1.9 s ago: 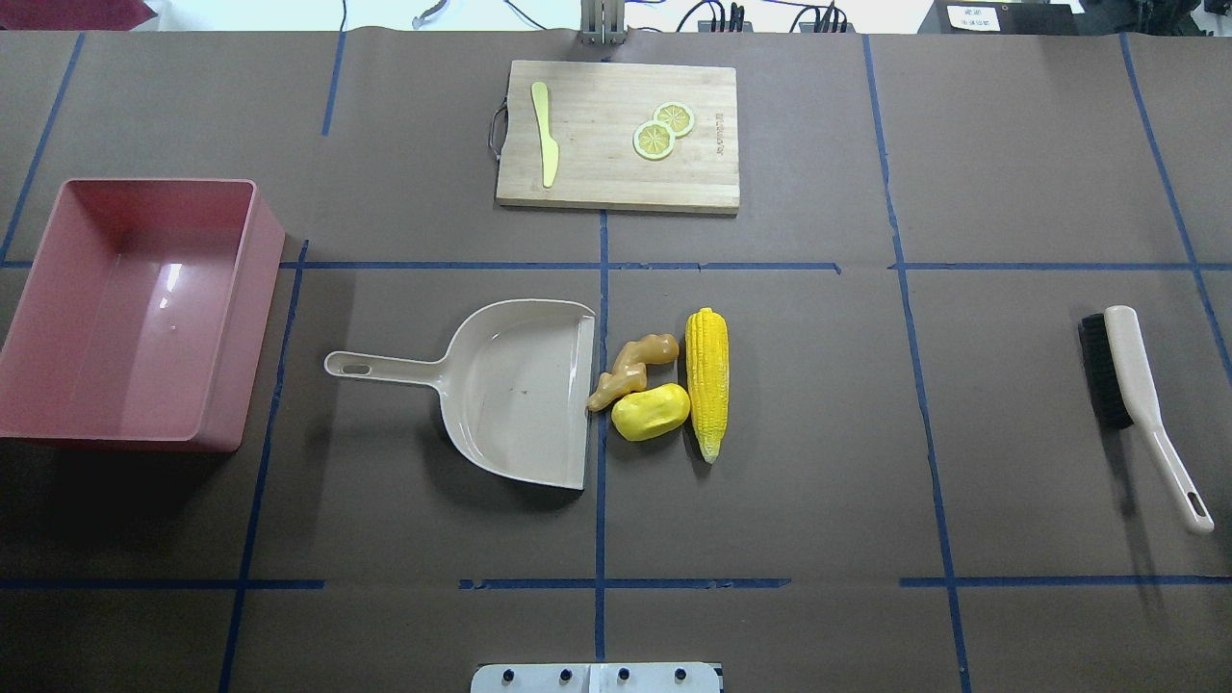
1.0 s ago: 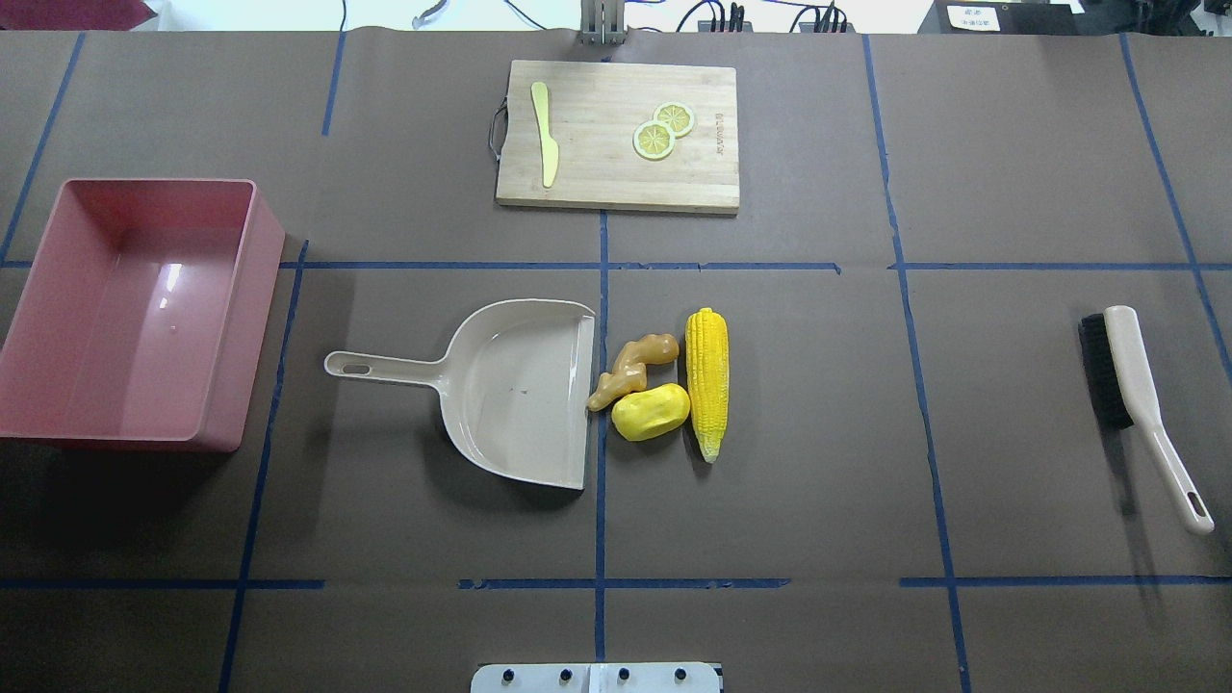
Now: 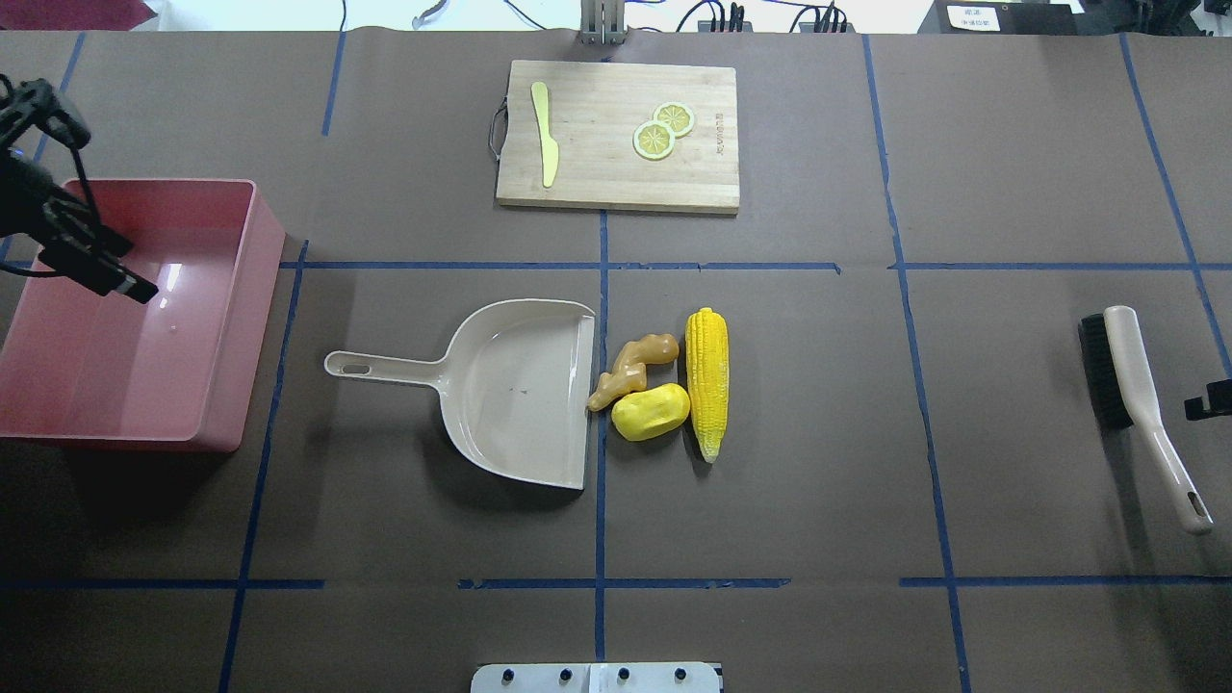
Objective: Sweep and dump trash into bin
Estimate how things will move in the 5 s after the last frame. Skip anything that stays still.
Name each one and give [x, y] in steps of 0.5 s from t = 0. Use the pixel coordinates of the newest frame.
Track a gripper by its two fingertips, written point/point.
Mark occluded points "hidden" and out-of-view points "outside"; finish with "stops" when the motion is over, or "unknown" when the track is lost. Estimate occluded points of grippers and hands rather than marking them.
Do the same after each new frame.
beige dustpan: [493, 389] [493, 389] [493, 389] [493, 389] [493, 389] [493, 389] [493, 389] [493, 389] [496, 384] [503, 373] [502, 364]
white brush with black bristles: [1140, 404] [1140, 404] [1140, 404] [1138, 403] [1126, 395] [1086, 384] [1064, 381] [1033, 387] [963, 412] [878, 419] [820, 433]
robot's left gripper: [126, 256]/[149, 298] [287, 280]/[308, 330] [353, 319]/[376, 375] [392, 325]/[404, 392] [407, 328]/[407, 402] [395, 352]/[390, 426] [404, 362]/[396, 435] [407, 358]/[399, 420] [409, 365]/[406, 390] [415, 352]/[412, 377] [416, 345]/[413, 370]
robot's right gripper: [1186, 411]/outside [1142, 453]/[1209, 460] [1131, 484]/[1195, 485] [1140, 484]/[1165, 484] [1123, 474]/[1143, 473] [1086, 467]/[1105, 465] [1072, 465]/[1091, 463] [1047, 469]/[1066, 467] [974, 496]/[992, 493] [885, 508]/[905, 506] [817, 517]/[839, 515]

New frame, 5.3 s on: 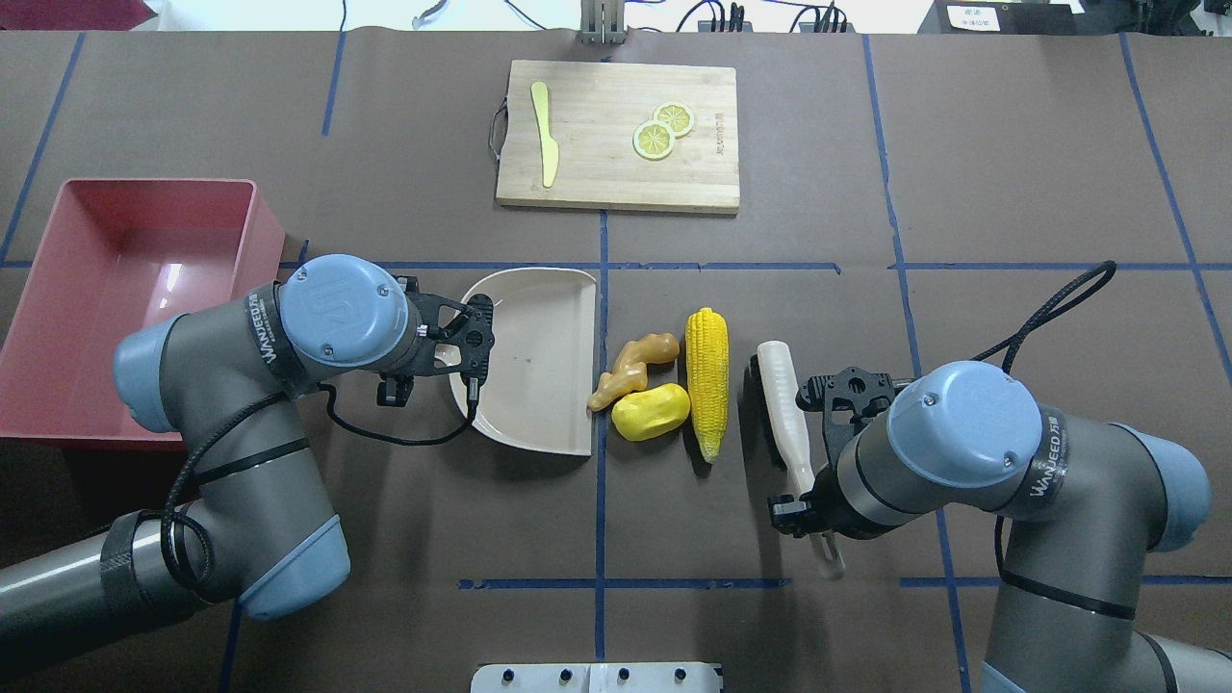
beige dustpan: [500, 358] [509, 366] [547, 386] [590, 372] [623, 369] [633, 365] [635, 336] [595, 287] [459, 212] [274, 178] [75, 171]
white brush with black bristles: [789, 443] [779, 444] [763, 439] [750, 435] [740, 429] [744, 412] [809, 367] [888, 338] [949, 336] [986, 342] [1009, 350]
yellow corn cob: [706, 383] [707, 383] [712, 383] [701, 374] [684, 363] [681, 356] [679, 326] [636, 277] [506, 198] [319, 164] [112, 158]
tan ginger root: [631, 370] [634, 370] [646, 370] [629, 377] [621, 365] [627, 358] [622, 334] [577, 293] [446, 225] [262, 184] [61, 161]
lumpy yellow potato: [651, 412] [651, 412] [657, 414] [660, 425] [660, 416] [660, 411] [657, 384] [615, 341] [483, 267] [289, 234] [73, 226]
robot's left gripper: [413, 338]/[410, 363] [419, 341]/[415, 366] [459, 352]/[454, 377] [509, 344]/[505, 369] [539, 349]/[538, 373] [551, 350]/[550, 374] [547, 343]/[547, 367] [498, 296]/[499, 322] [344, 227]/[348, 255] [106, 156]/[107, 185] outside
robot's right gripper: [793, 530]/[816, 528] [784, 532]/[806, 530] [766, 527]/[788, 525] [749, 522]/[771, 520] [737, 520]/[759, 518] [740, 506]/[762, 504] [789, 454]/[812, 455] [880, 428]/[904, 430] [956, 426]/[980, 428] [995, 434]/[1020, 434] [1015, 440]/[1039, 441]

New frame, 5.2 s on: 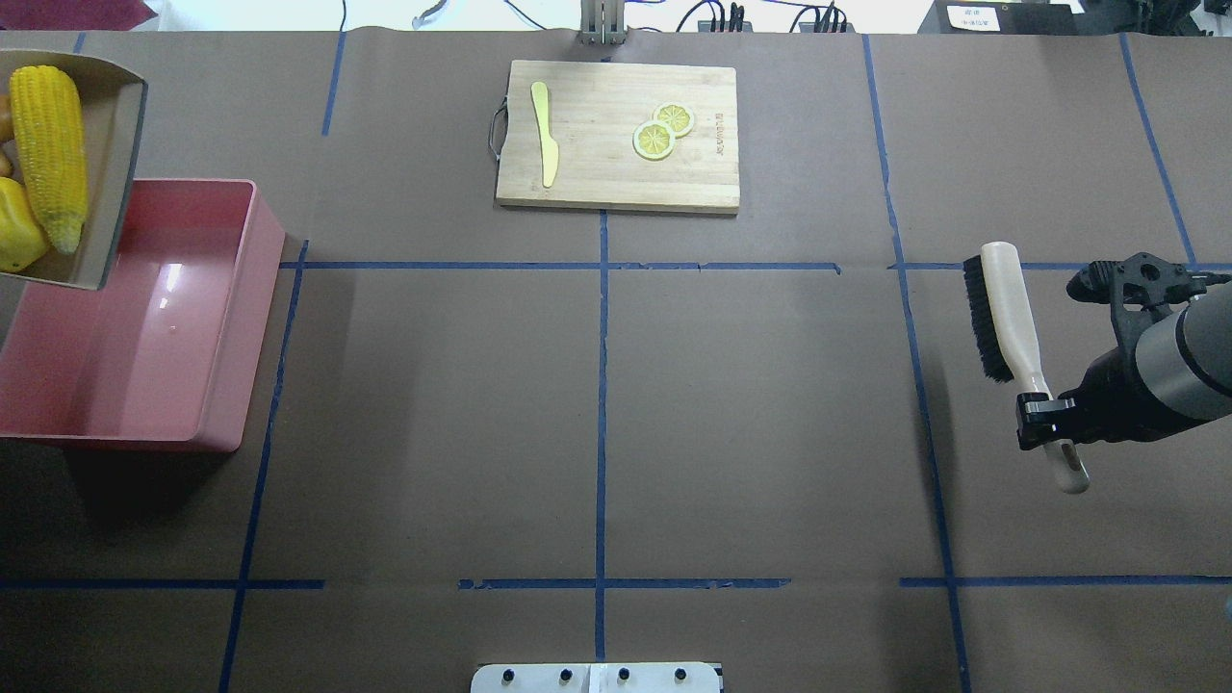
beige dustpan: [15, 169] [2, 176] [4, 177] [11, 170] [154, 224] [306, 282] [435, 339] [478, 359] stops
white brush with black bristles: [1016, 352] [1016, 354] [1016, 354] [1015, 352] [1018, 350] [1022, 348] [1055, 352] [1113, 372] [1127, 397] [1127, 417] [1118, 426]
yellow corn cob: [50, 156] [33, 170] [218, 249] [230, 266] [232, 268] [234, 269] hidden [235, 270] stops
tan ginger root: [0, 154] hidden [56, 222] [143, 270] stops
lumpy yellow potato: [8, 223] hidden [34, 288] [168, 383] [181, 385] [185, 381] hidden hidden hidden hidden hidden
robot's left gripper: outside outside outside outside [10, 112]/outside [280, 269]/[273, 296] [376, 341]/[372, 367] [391, 342]/[388, 367] [388, 344]/[385, 369] [385, 308]/[380, 365] [249, 202]/[259, 278]
robot's right gripper: [1017, 442]/[1041, 442] [1019, 443]/[1043, 444] [1017, 443]/[1042, 443] [1015, 442]/[1040, 443] [1017, 442]/[1042, 442] [1022, 436]/[1047, 437] [1053, 440]/[1078, 439] [1129, 462]/[1154, 460] [1144, 491]/[1168, 489] [1144, 511]/[1167, 509] [1134, 515]/[1155, 513]

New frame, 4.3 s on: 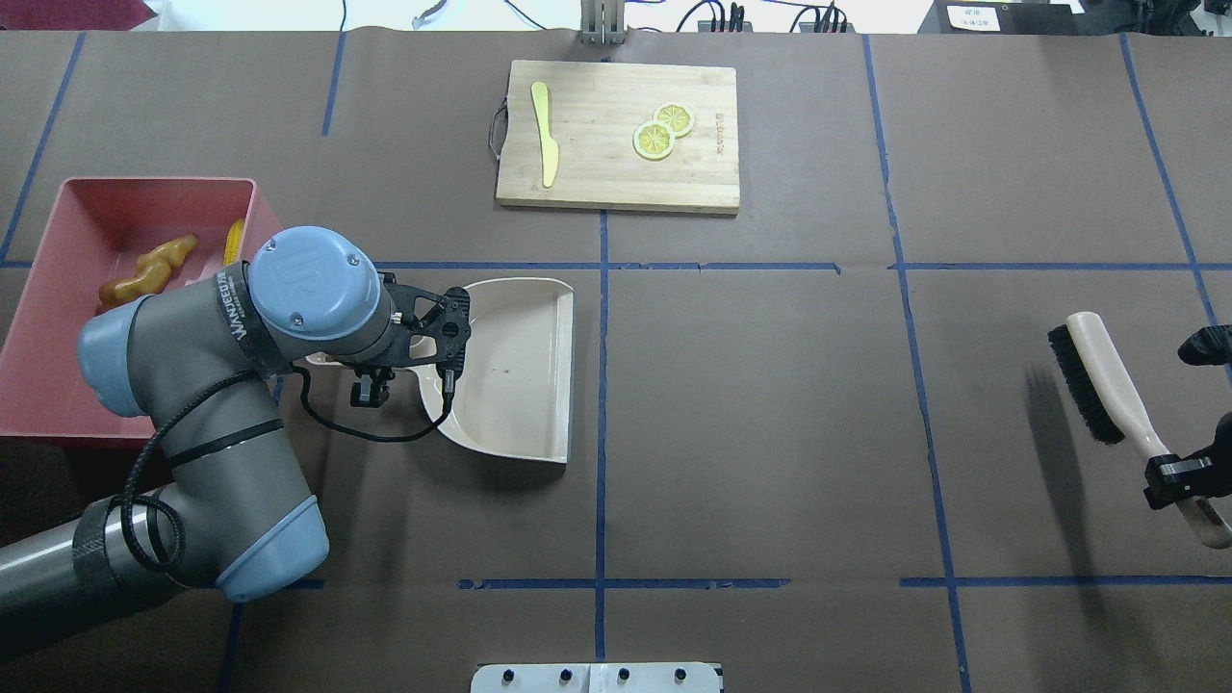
robot's left gripper: [391, 337]/[387, 370] [309, 225]/[312, 302] [185, 184]/[200, 259] [118, 157]/[132, 234] [90, 147]/[104, 224] [89, 146]/[103, 224] [88, 146]/[102, 224] [25, 140]/[47, 216] outside outside outside
robot's right gripper: [1145, 501]/[1169, 499] [1138, 516]/[1160, 514] [1132, 510]/[1154, 508] [1138, 493]/[1161, 493] [1142, 496]/[1164, 495] [1138, 502]/[1160, 501] [1126, 505]/[1176, 503] [1144, 473]/[1219, 474] [1230, 431]/outside outside outside

